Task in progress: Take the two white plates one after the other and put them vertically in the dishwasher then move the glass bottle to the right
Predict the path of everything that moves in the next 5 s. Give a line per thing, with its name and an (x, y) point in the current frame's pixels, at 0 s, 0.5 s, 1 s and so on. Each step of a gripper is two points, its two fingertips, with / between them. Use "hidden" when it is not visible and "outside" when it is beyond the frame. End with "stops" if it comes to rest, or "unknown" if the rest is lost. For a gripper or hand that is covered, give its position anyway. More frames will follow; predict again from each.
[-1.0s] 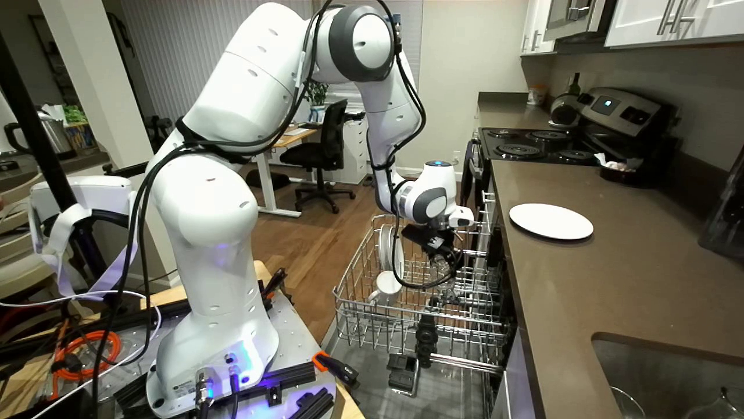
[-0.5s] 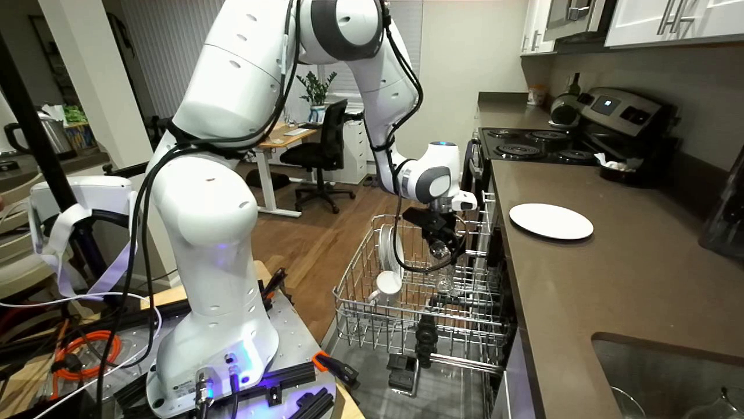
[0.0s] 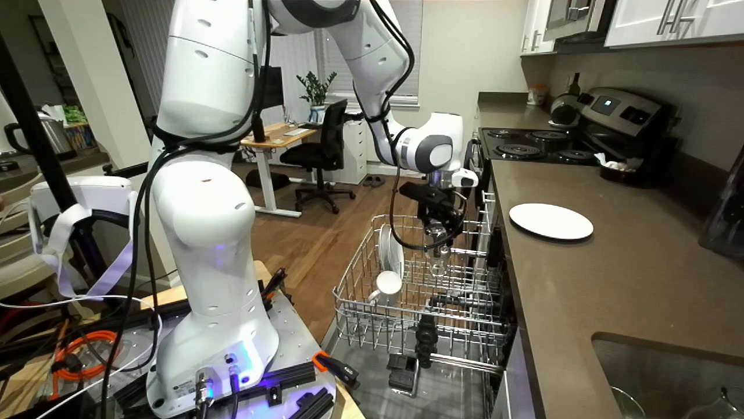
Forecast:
clear glass bottle: (438, 250) (424, 253) (413, 262) (403, 268) (394, 275) (389, 281) (388, 288) (386, 295) stops
gripper: (448, 246)/(428, 236) (434, 246)/(414, 236) (421, 257)/(402, 245) (407, 263)/(390, 249) (401, 270)/(385, 255) (396, 277)/(380, 263) (392, 283)/(377, 268) (393, 292)/(378, 277) (396, 296)/(381, 280) stops

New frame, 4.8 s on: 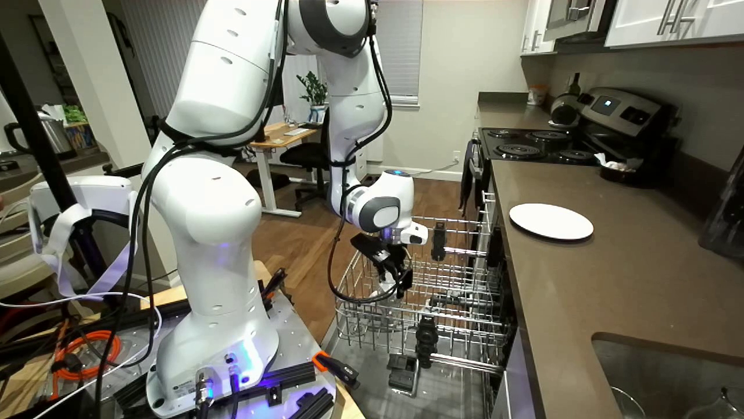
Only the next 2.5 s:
gripper: (398, 297)/(382, 283) (397, 296)/(381, 282) (396, 298)/(380, 283) (397, 297)/(380, 281) (400, 292)/(382, 277) (407, 270)/(387, 256)

